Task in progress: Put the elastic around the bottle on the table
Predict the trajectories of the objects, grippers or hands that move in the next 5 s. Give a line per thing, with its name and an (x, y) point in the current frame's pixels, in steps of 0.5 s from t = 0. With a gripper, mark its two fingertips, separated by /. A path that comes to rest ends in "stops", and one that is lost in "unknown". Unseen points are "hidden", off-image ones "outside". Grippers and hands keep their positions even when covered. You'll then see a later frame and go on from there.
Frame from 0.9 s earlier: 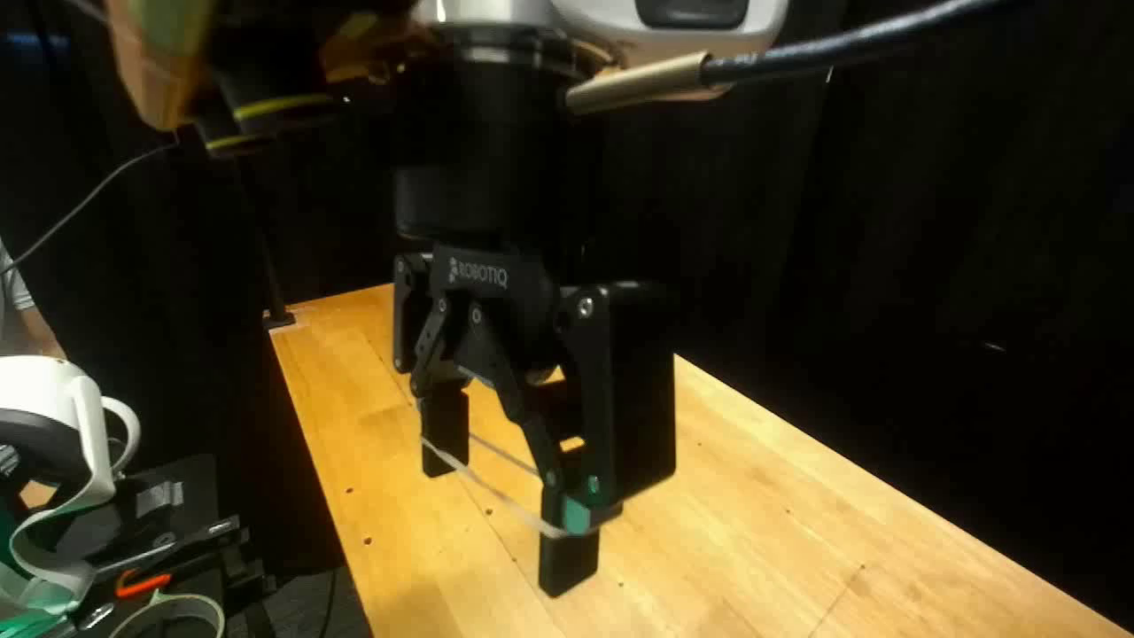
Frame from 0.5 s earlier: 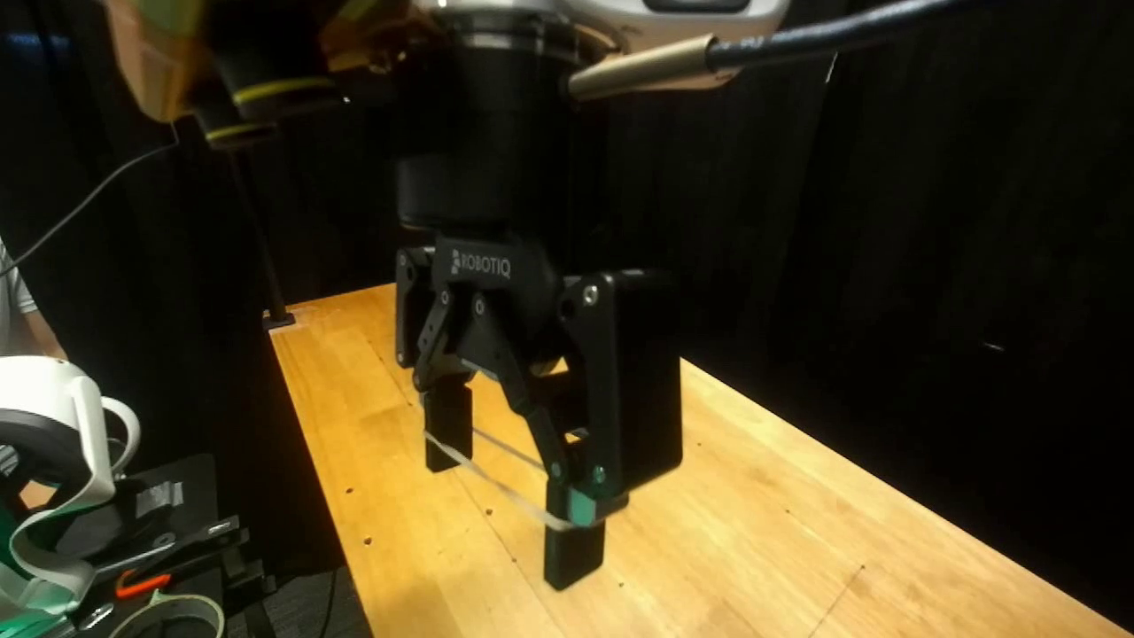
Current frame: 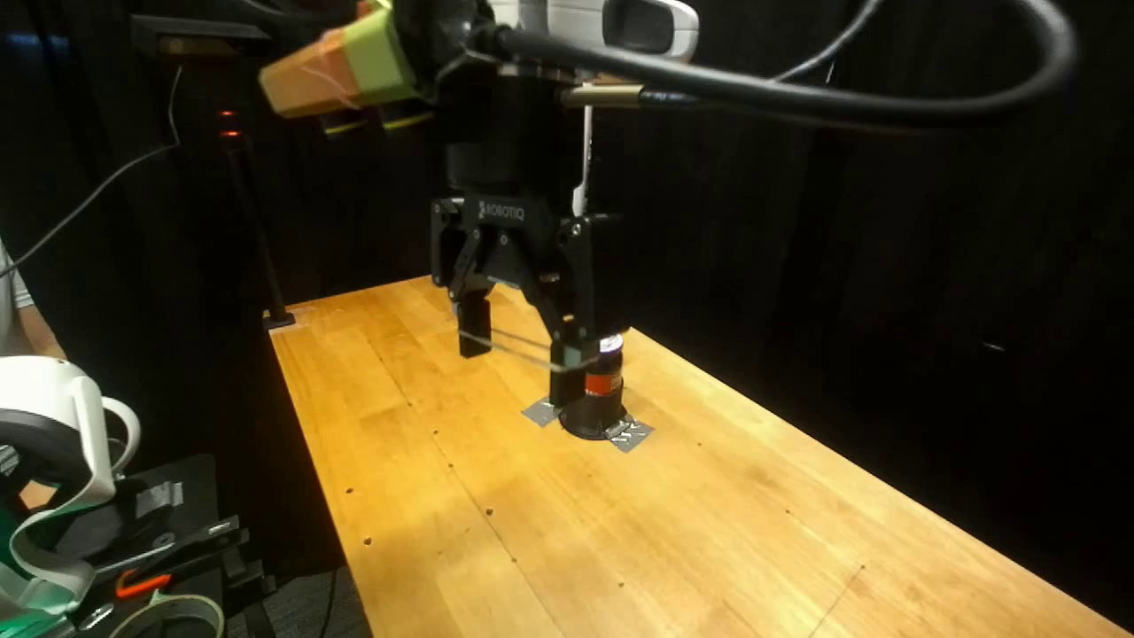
beige elastic band: (523, 349) (569, 293) (603, 301) (612, 311) (614, 329) (608, 343) (600, 352) (593, 359) (585, 370) (591, 367) (595, 363)
gripper: (565, 413)/(477, 365) (601, 316)/(543, 295) (634, 327)/(583, 303) (635, 335)/(589, 308) (638, 354)/(593, 327) (632, 370)/(589, 342) (624, 375)/(580, 346) (619, 380)/(576, 348) (598, 411)/(554, 374) (585, 408)/(564, 392) (566, 367)/(563, 365)

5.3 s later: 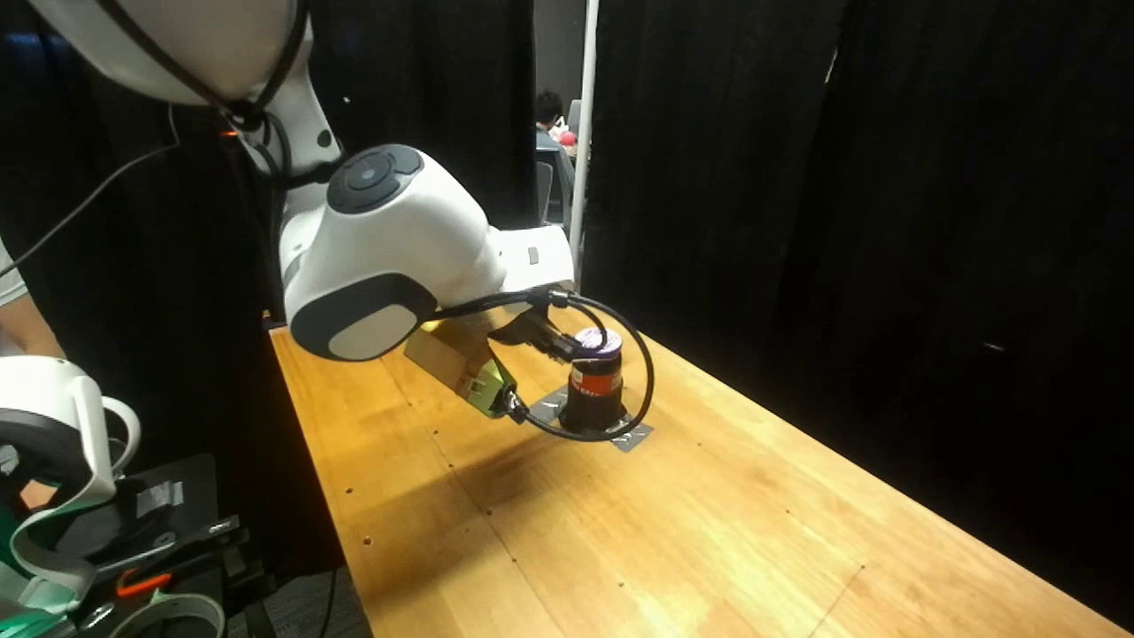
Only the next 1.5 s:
gripper: (562, 354)/(557, 351) (563, 375)/(558, 372) (558, 369)/(553, 365) (564, 383)/(544, 369)

